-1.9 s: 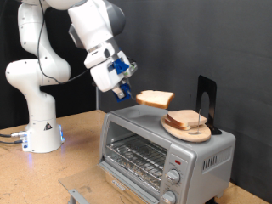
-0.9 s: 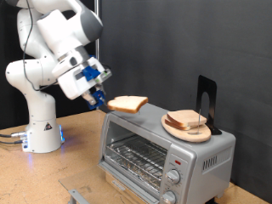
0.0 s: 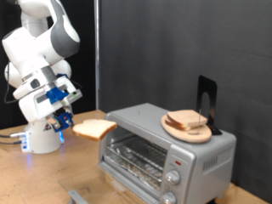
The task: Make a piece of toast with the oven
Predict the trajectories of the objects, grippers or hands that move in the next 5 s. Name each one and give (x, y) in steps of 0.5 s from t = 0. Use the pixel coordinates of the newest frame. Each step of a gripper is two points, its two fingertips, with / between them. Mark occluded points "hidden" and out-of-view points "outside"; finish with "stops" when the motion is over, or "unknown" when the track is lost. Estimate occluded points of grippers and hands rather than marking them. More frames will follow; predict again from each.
slice of white bread: (94, 129) (93, 136) (96, 144) (101, 158) (108, 156) (116, 155) (124, 157) (131, 155) (135, 152) (131, 152) (130, 154)
spatula with blue grip block: (66, 122) (65, 127) (67, 135) (71, 148) (76, 148) (84, 149) (93, 152) (102, 148) (104, 143) (93, 143) (84, 145)
gripper: (61, 126)/(70, 119) (60, 131)/(69, 124) (62, 141)/(71, 133) (67, 154)/(75, 146) (73, 154)/(79, 145) (79, 156)/(81, 148) (92, 156)/(93, 148) (103, 155)/(101, 148) (106, 146)/(103, 140) (92, 148)/(91, 141) (84, 151)/(84, 143)

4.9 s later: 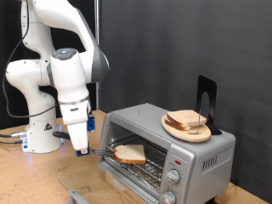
slice of white bread: (130, 154) (132, 154) (134, 153) (137, 151) (142, 150) (150, 148) stops
spatula with blue grip block: (84, 145) (85, 146) (91, 145) (97, 143) (101, 143) (112, 142) (110, 143) (96, 140) (87, 134) (85, 126) (84, 118)
gripper: (84, 151)/(84, 143) (86, 151)/(86, 143) (91, 150)/(90, 142) (97, 148)/(96, 140) (100, 147)/(100, 140) (113, 147)/(113, 140) (111, 148)/(111, 140) (96, 145)/(97, 136) (81, 139)/(83, 131) (83, 131)/(86, 124) (80, 120)/(83, 113)

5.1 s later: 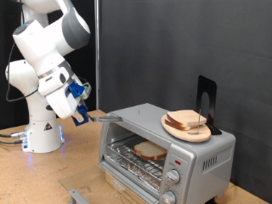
spatula with blue grip block: (83, 116) (113, 96) (137, 86) (144, 88) (145, 94) (144, 102) (141, 105) stops
gripper: (82, 120)/(85, 113) (113, 99)/(114, 92) (137, 88)/(136, 82) (146, 88)/(145, 82) (145, 98)/(144, 92) (145, 107)/(144, 100) (146, 109)/(146, 98) (144, 100)/(143, 90) (132, 96)/(133, 84) (113, 99)/(117, 83) (103, 99)/(107, 79)

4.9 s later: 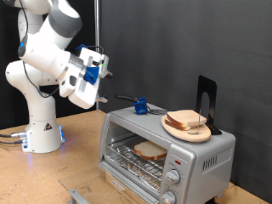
gripper: (107, 99)/(111, 79) (86, 93)/(90, 72) (80, 94)/(85, 72) (62, 120)/(72, 96) (61, 118)/(69, 94) (41, 137)/(53, 112) (30, 151)/(45, 126) (30, 153)/(43, 128) (18, 164)/(33, 138) (27, 177)/(41, 152) (46, 190)/(59, 166)

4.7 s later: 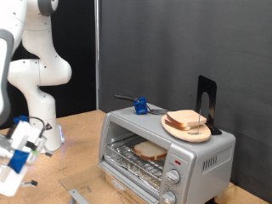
glass oven door with gray handle: (106, 192) (106, 192) (106, 191) (109, 180) (113, 173) (116, 168) (122, 162) (128, 157) (133, 154) stops
gripper: (36, 182)/(50, 157) (53, 192)/(66, 168) (74, 187)/(83, 162) (77, 163)/(81, 137) (77, 146)/(81, 120) (85, 144)/(90, 119) (100, 146)/(106, 122) (110, 142)/(115, 118) (118, 132)/(122, 108) (112, 127)/(116, 103) (98, 125)/(103, 102)

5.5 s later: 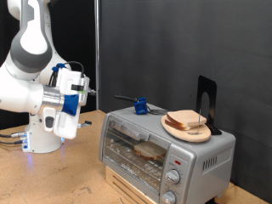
gripper: (90, 122)/(95, 96) (94, 131)/(96, 104) (100, 143)/(103, 115) (111, 161)/(114, 133) (117, 171)/(121, 142) (132, 196)/(136, 165) outside/(150, 191) outside/(162, 193) outside/(171, 186) outside/(163, 178) outside/(167, 178)

